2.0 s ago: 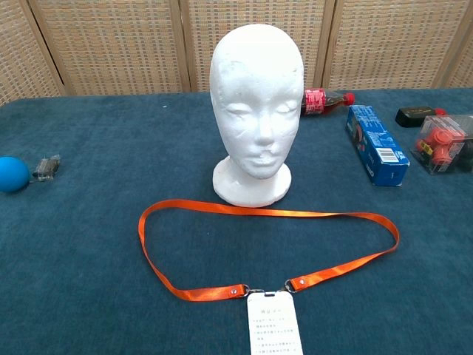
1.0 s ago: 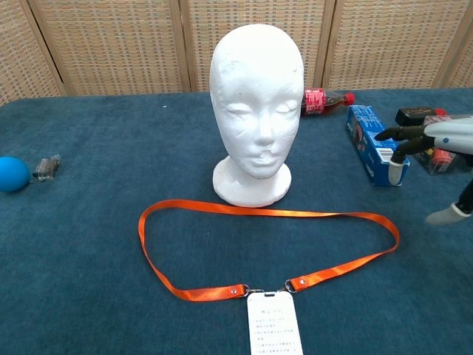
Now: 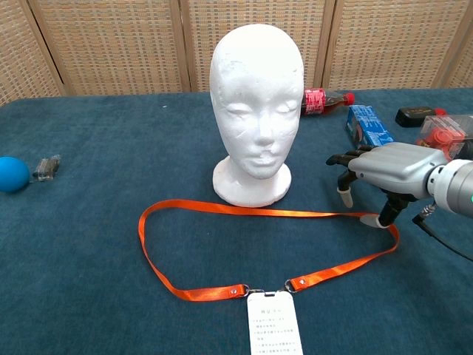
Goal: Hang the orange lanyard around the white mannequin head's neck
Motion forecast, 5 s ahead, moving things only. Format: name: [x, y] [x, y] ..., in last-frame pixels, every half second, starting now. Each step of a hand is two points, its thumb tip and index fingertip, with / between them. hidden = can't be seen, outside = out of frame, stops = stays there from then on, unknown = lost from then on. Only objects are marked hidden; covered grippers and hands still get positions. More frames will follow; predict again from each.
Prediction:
orange lanyard with white badge: [268, 275] [268, 275] [268, 275] [268, 272] [268, 270] [269, 269] [270, 270] [271, 271] [271, 271] [268, 271] [261, 249]
left robot hand: outside outside outside [34, 172]/[69, 95] [136, 189]/[159, 155] [166, 196]/[181, 179] [173, 209]/[184, 195] [177, 212]/[183, 205] [177, 206]/[180, 203] [160, 197]/[164, 194] [144, 146]/[149, 143]
right robot hand: [361, 219]/[350, 206] [363, 220]/[357, 212] [357, 214]/[356, 213] [360, 201]/[359, 198] [365, 192]/[363, 189] [373, 189]/[370, 187] [374, 192]/[371, 190] [374, 194]/[371, 192] [372, 195]/[370, 192] [371, 201]/[367, 199] [362, 158]/[357, 155]

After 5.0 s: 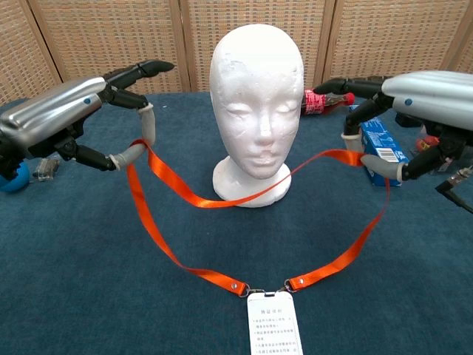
orange lanyard with white badge: [261, 249] [261, 174] [264, 135] [262, 131] [243, 153] [253, 189] [253, 189] [253, 189] [253, 189] [254, 190] [256, 197]
left robot hand: [144, 146]/[149, 143] [141, 65]/[145, 61] [147, 36]/[149, 31] [152, 50]/[153, 34] [150, 58]/[148, 0] [129, 55]/[116, 0] [82, 53]/[67, 0] outside outside outside outside
right robot hand: [362, 158]/[357, 155] [379, 45]/[374, 44] [384, 0]/[380, 0] [382, 9]/[375, 0] [375, 46]/[359, 0] [403, 54]/[390, 0] [454, 87]/[437, 27] [447, 146]/[414, 112] [385, 209]/[344, 188] [347, 231]/[314, 213] [346, 251]/[313, 234]

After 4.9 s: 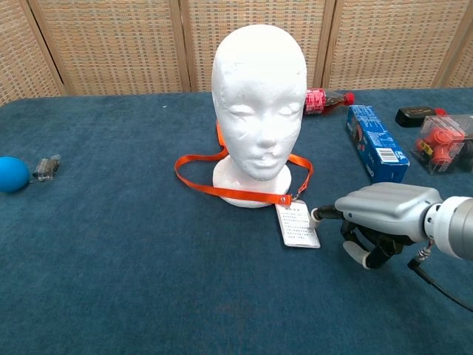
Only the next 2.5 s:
orange lanyard with white badge: [256, 192] [259, 215] [270, 254] [271, 260] stops
right robot hand: [344, 244]/[313, 226] [350, 279]/[313, 264] [376, 335]/[327, 320] [369, 322]/[312, 308] outside outside

